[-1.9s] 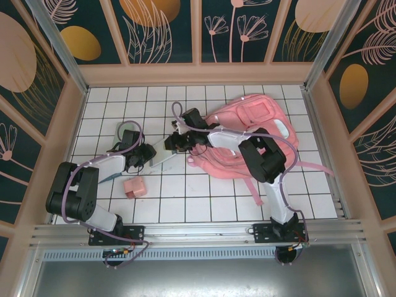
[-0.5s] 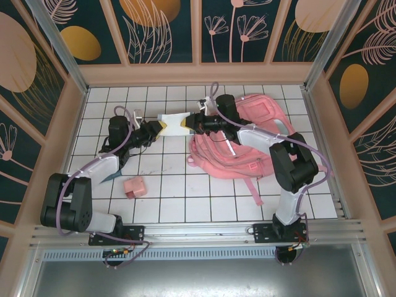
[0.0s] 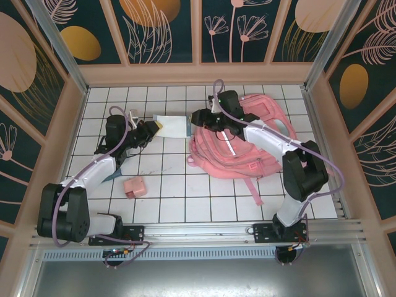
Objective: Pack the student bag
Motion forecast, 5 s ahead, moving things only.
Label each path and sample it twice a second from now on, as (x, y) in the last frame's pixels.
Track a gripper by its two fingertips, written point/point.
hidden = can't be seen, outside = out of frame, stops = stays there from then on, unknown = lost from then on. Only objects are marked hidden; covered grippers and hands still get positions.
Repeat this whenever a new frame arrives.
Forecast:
pink backpack: (244, 137) (244, 137) (243, 137) (238, 134) (236, 131) (234, 129) (233, 130) (232, 131) (229, 135) (226, 137) (226, 137)
white notebook with blue edge: (172, 126) (171, 130) (172, 131) (179, 135) (203, 129) hidden hidden hidden hidden hidden hidden
robot's left gripper: (159, 128)/(160, 126) (158, 130)/(159, 129) (158, 131)/(159, 130) (163, 135)/(164, 134) (189, 130)/(189, 129) (226, 127)/(227, 126) (226, 132)/(236, 126) (202, 131)/(215, 124) (151, 132)/(166, 123) (115, 139)/(133, 129) (111, 143)/(130, 134)
robot's right gripper: (191, 120)/(199, 123) (208, 132)/(218, 132) (214, 137)/(215, 137) (216, 117)/(217, 117) (227, 100)/(227, 100) (226, 98)/(227, 98) (230, 98)/(230, 98) (228, 102)/(228, 102) (212, 116)/(212, 116) (207, 118)/(207, 118) (208, 116)/(208, 116)

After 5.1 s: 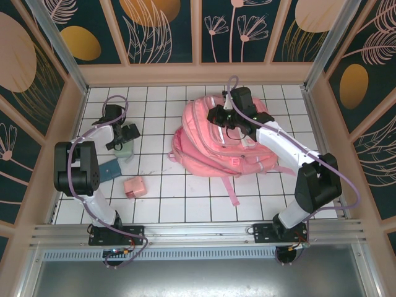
mint green pencil case: (124, 140) (128, 139) (129, 139) (157, 129) (190, 134) (198, 143) stops
robot's left gripper: (115, 143)/(133, 135) (118, 148)/(136, 139) (122, 148)/(135, 141) (153, 138)/(164, 131) (188, 142)/(198, 134) (196, 151)/(207, 143) (196, 153)/(211, 141) (188, 149)/(205, 137) (159, 152)/(175, 140) (118, 168)/(136, 154) (100, 173)/(116, 158)
robot's right gripper: (208, 116)/(208, 116) (208, 116)/(208, 116) (209, 115)/(209, 115) (219, 106)/(219, 106) (220, 108)/(220, 108) (220, 108)/(220, 108) (219, 108)/(219, 108) (219, 108)/(219, 109) (216, 111)/(216, 112) (213, 113)/(214, 113) (213, 114)/(213, 114)

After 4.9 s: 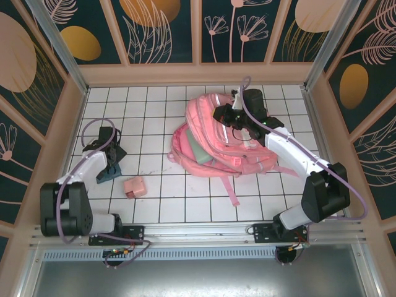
small blue wallet: (108, 171) (113, 164) (128, 148) (129, 147) (129, 145) (133, 142) (133, 142) (141, 140) (183, 123) hidden hidden
robot's left gripper: (100, 172)/(116, 156) (106, 165)/(120, 150) (118, 152)/(134, 138) (124, 160)/(136, 144) (120, 151)/(133, 135) (122, 146)/(137, 133) (123, 146)/(136, 137) (133, 141)/(143, 133) (176, 120)/(185, 114) (210, 120)/(217, 113) (213, 114)/(221, 102)
robot's right gripper: (213, 114)/(213, 114) (213, 114)/(213, 114) (213, 114)/(213, 114) (213, 114)/(213, 114) (213, 114)/(213, 114) (213, 114)/(213, 114) (213, 114)/(213, 114) (221, 107)/(221, 107) (228, 103)/(228, 103) stops

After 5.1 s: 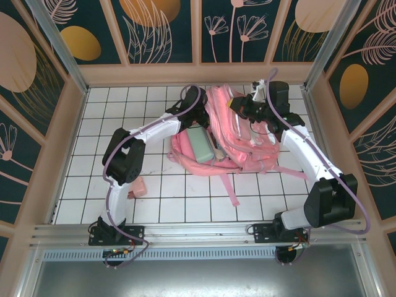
pink boxy pencil sharpener: (135, 187) (135, 187) (135, 187) (135, 187) (135, 187) (136, 186) (139, 185) hidden (180, 123) (191, 124) (202, 125)
robot's left gripper: (212, 117)/(222, 102) (210, 117)/(221, 101) (186, 119)/(203, 106) (146, 150)/(167, 140) (126, 184)/(148, 175) (125, 195)/(146, 184) (130, 193)/(147, 184) (140, 169)/(156, 160) (171, 132)/(186, 125) (197, 129)/(211, 124) (196, 126)/(214, 120)
robot's right gripper: (228, 104)/(228, 104) (228, 104)/(228, 104) (225, 105)/(225, 105) (217, 109)/(217, 110) (216, 109)/(217, 110) (216, 110)/(216, 111) (216, 110)/(216, 110) (217, 110)/(217, 110) (222, 107)/(222, 108) (224, 107)/(224, 107) (226, 106)/(226, 106)

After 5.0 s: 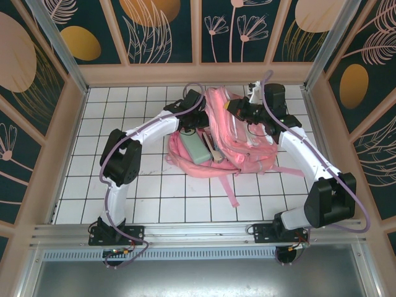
robot's left gripper: (196, 126)/(215, 120) (189, 122)/(209, 117) (183, 127)/(203, 126) (179, 118)/(200, 116) (151, 129)/(171, 122) (159, 137)/(176, 128) (175, 155)/(191, 148) (173, 139)/(191, 133) (171, 138)/(190, 134) (190, 159)/(205, 158) (213, 174)/(224, 178)
robot's right gripper: (226, 106)/(226, 106) (226, 106)/(226, 106) (226, 106)/(226, 107) (226, 107)/(226, 108) (209, 120)/(209, 120) (202, 123)/(210, 126) (224, 143)/(234, 147) (227, 159)/(235, 163) (225, 153)/(233, 158) (234, 171)/(238, 177) (240, 164)/(242, 170)

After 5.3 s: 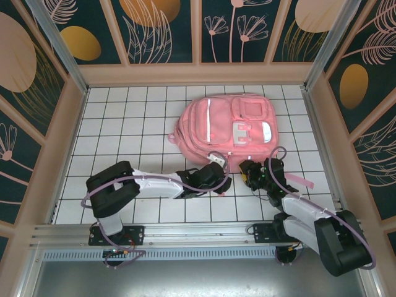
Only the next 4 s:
pink backpack: (228, 132) (228, 132) (228, 132) (227, 132) (228, 131) (229, 130) (231, 128) stops
robot's left gripper: (219, 176)/(228, 180) (223, 174)/(231, 177) (227, 175)/(228, 175) (228, 175)/(228, 175) (216, 171)/(216, 171) (188, 158)/(188, 158) (186, 155)/(186, 155) (217, 169)/(217, 169) (221, 170)/(221, 170)
robot's right gripper: (239, 165)/(241, 172) (239, 164)/(241, 171) (239, 161)/(241, 171) (237, 162)/(239, 169) (240, 164)/(240, 164) (246, 162)/(246, 163) (251, 157)/(251, 157) (263, 133)/(267, 141) (242, 146)/(249, 156)

